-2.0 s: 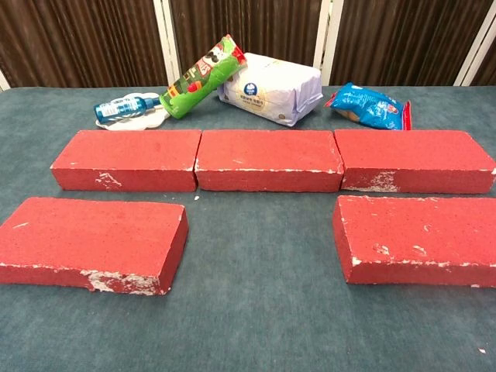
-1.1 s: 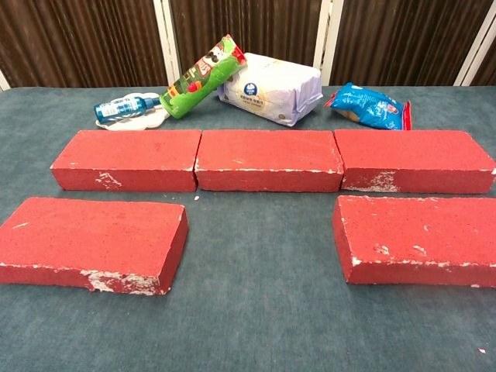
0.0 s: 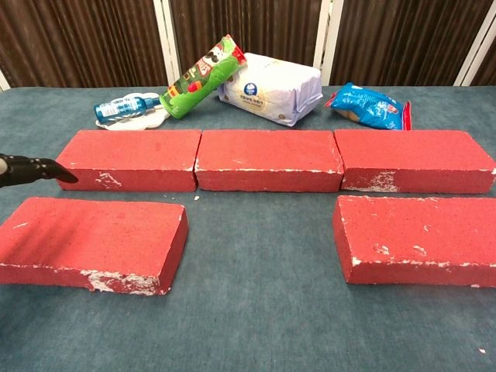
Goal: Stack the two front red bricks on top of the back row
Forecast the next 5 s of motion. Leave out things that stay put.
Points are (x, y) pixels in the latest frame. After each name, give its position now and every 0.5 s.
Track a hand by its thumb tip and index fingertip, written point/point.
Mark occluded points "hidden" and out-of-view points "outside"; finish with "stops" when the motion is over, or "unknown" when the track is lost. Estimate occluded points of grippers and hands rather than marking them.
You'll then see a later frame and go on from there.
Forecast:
red brick with large white patch: (88, 244) (88, 244) (88, 244) (88, 244) (88, 244) (88, 244) (88, 244) (86, 244) (69, 215) (74, 162) (140, 118)
left robot hand: (0, 283)/(77, 181) (51, 277)/(122, 181) (76, 267)/(135, 182) (79, 269)/(132, 188) (71, 278)/(125, 199) (71, 279)/(124, 202) (68, 281)/(122, 202) (64, 279)/(117, 202) (45, 245)/(100, 169) (56, 189)/(103, 122) (135, 137)/(161, 84)

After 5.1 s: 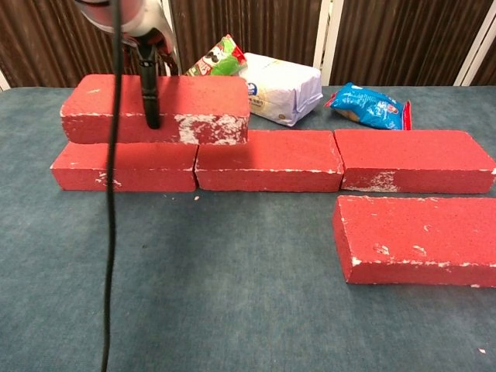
red brick with large white patch: (156, 109) (184, 115) (188, 133) (189, 135) (186, 133) (181, 135) (181, 137) (183, 138) stops
left robot hand: (154, 127)/(175, 77) (182, 134)/(198, 85) (185, 151)/(202, 104) (186, 153)/(203, 105) (184, 151)/(199, 104) (177, 153)/(195, 107) (177, 156)/(195, 108) (179, 157)/(197, 109) (180, 158)/(197, 109) stops

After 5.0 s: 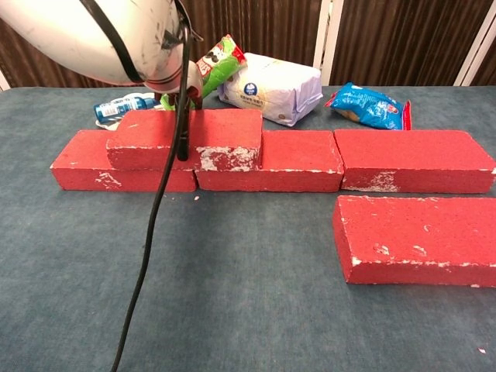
left robot hand: (183, 160)/(198, 110) (184, 157)/(201, 108) (184, 152)/(205, 102) (136, 100)/(153, 55) (34, 36)/(50, 0) outside outside outside outside outside outside
right robot hand: outside outside outside outside outside outside (494, 239)/(462, 154) (494, 264)/(422, 179) (482, 276)/(409, 191) (470, 281)/(399, 198) (464, 281)/(393, 198)

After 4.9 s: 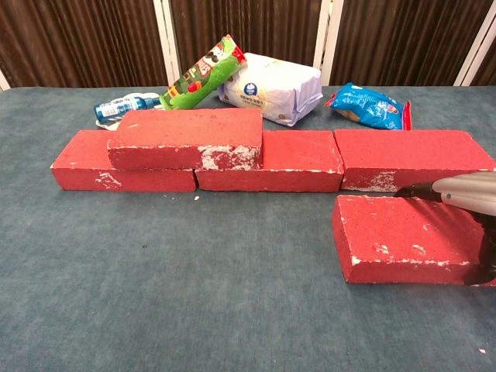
red brick with small white chips: (436, 240) (432, 241) (422, 208) (408, 112) (382, 109) (361, 125) (350, 133) (343, 134) (340, 134) stops
right robot hand: (465, 281)/(394, 198) (458, 281)/(389, 198) (449, 251)/(381, 162) (418, 145)/(371, 71) (390, 137)/(351, 75) (370, 151)/(332, 92) (359, 159)/(323, 101) (353, 160)/(317, 104) (350, 160)/(314, 104) (348, 161)/(313, 105) (343, 160)/(309, 104)

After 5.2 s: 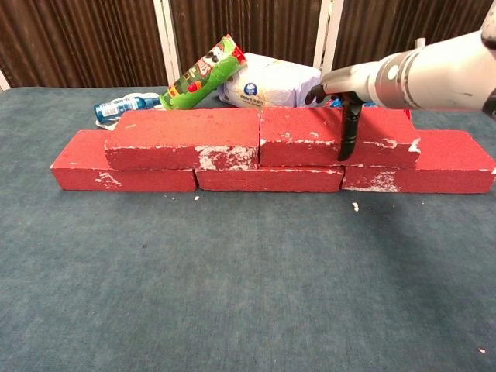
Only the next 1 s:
right robot hand: (340, 160)/(307, 103) (368, 123)/(320, 46) outside

